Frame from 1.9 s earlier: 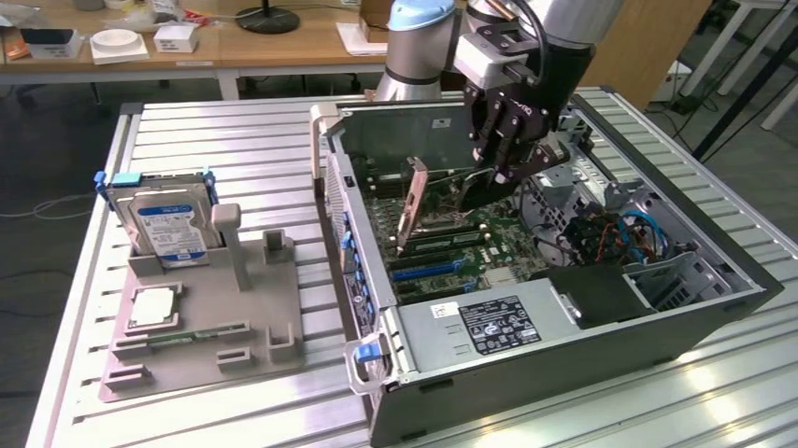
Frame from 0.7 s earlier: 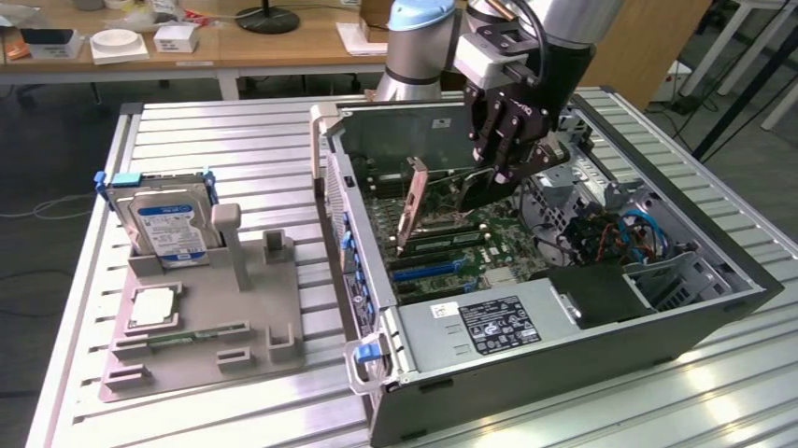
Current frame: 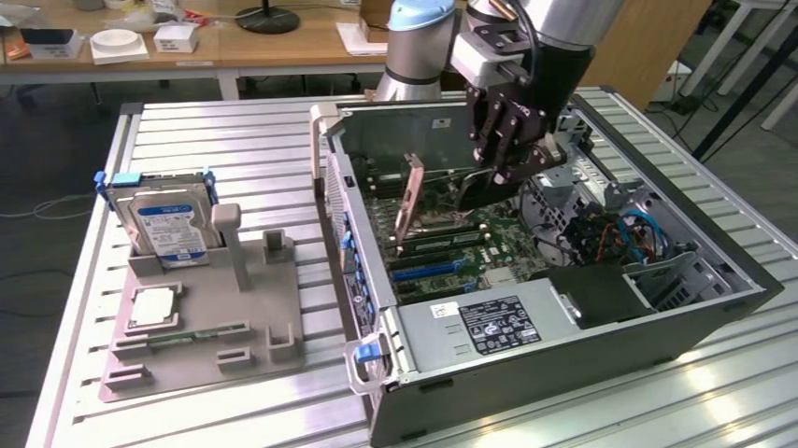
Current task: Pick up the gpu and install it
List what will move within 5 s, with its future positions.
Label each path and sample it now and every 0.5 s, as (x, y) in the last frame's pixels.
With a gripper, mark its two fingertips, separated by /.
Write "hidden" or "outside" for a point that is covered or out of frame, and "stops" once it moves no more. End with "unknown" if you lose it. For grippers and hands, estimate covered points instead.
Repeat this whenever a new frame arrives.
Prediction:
graphics card with metal bracket: (461, 193) (459, 194) (457, 196) (454, 200) (452, 206) (450, 211) (446, 217) (442, 222) (440, 225) (437, 229) (434, 232)
gripper: (479, 183)/(487, 193) (478, 185)/(485, 195) (478, 190)/(483, 201) (476, 196)/(481, 206) (474, 201)/(479, 212) (472, 207)/(477, 217) (469, 212)/(475, 222) (459, 220)/(464, 230) (459, 222)/(464, 232) (455, 224)/(460, 235) (449, 228)/(454, 238)

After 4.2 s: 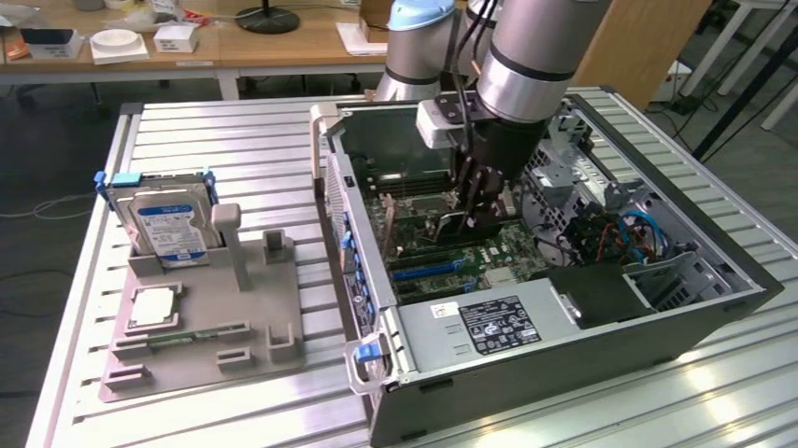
graphics card with metal bracket: (439, 227) (436, 230) (432, 234) (429, 237) (427, 240) stops
gripper: (459, 222)/(464, 232) (451, 226)/(456, 236) (449, 230)/(453, 240) (446, 234)/(450, 244) (441, 235)/(446, 245) (439, 236)/(443, 246) (441, 236)/(446, 246) stops

